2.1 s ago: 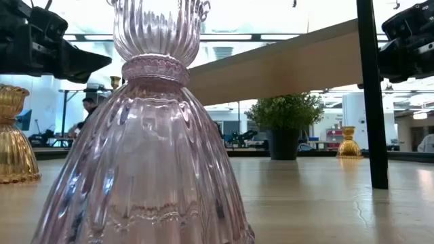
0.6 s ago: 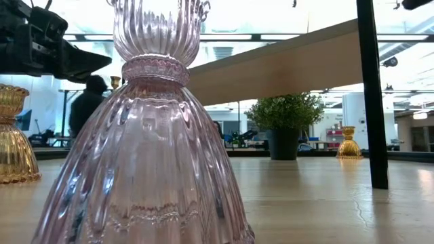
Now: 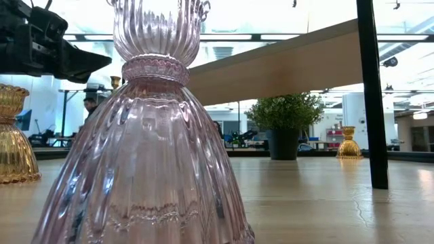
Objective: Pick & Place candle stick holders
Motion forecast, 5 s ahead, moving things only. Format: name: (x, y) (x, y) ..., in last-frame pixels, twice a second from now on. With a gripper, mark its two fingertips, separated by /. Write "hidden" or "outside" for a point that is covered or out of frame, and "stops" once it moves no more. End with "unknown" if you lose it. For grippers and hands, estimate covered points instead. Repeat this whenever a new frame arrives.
robot's right gripper: outside (339, 6)/(339, 6) (342, 43)/(342, 43) (341, 71)/(341, 71) (326, 90)/(326, 90) (300, 65)/(300, 65) (290, 64)/(290, 64) (282, 91)/(282, 91) (310, 73)/(310, 73) (359, 56)/(359, 56) (387, 54)/(387, 54)

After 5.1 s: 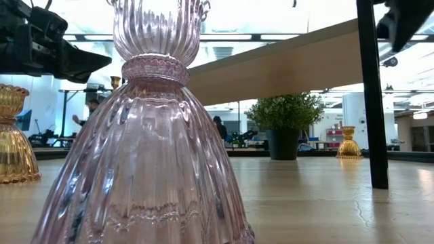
robot's right gripper: (399, 49)/(399, 49) outside outside outside outside outside outside outside outside outside outside

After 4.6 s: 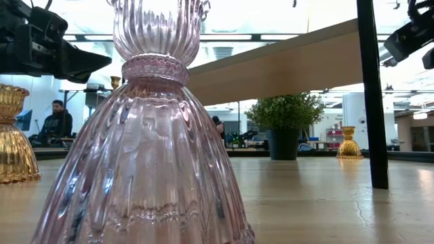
pink glass candle holder: hidden hidden hidden hidden hidden (241, 32) (236, 55) (232, 61) (229, 64) (227, 65) (225, 66)
robot's right gripper: outside outside outside outside outside (248, 32)/(248, 32) (245, 45)/(245, 45) (240, 61)/(240, 61) (234, 59)/(234, 59) (230, 58)/(229, 58) (231, 58)/(229, 59)

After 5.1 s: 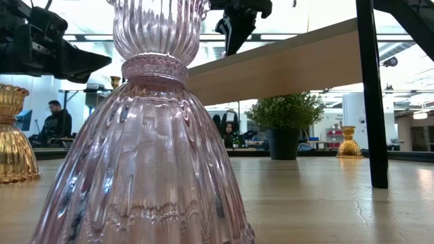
robot's right gripper: (230, 58)/(229, 59) (230, 58)/(228, 59) (228, 56)/(225, 57) (232, 23)/(228, 26) outside outside outside outside stops

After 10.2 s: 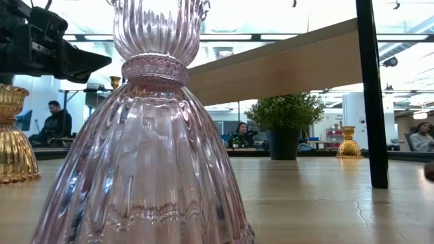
tall brass candlestick: (431, 171) (421, 115) (421, 120) (428, 167) (431, 115) stops
robot's right gripper: outside outside outside outside outside outside outside outside outside (295, 60)/(299, 60) (311, 89)/(315, 89)

